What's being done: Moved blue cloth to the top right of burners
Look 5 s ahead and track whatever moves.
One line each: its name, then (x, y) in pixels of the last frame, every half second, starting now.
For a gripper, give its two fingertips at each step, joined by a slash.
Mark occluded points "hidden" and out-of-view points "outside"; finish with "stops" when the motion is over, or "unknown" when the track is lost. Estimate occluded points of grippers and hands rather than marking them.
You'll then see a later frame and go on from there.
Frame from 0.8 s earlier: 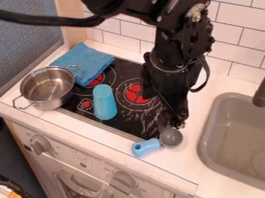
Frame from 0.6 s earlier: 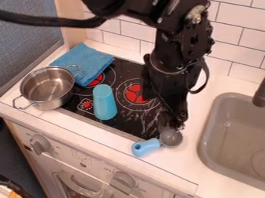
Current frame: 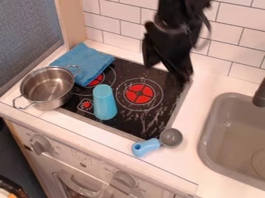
blue cloth: (82, 64) (82, 64) (82, 64) (82, 64) (82, 64) (84, 63) (103, 69) (120, 75) (134, 79) (148, 83) (151, 84)
black robot gripper: (148, 67)/(181, 86) (111, 37)/(134, 54) (82, 35)/(105, 47) (70, 47)/(91, 57) (68, 58)/(88, 67) (67, 63)/(87, 71) (85, 68)/(106, 77) (107, 73)/(128, 83) (127, 76)/(149, 89) (148, 80)/(170, 95) (147, 70)/(170, 86)

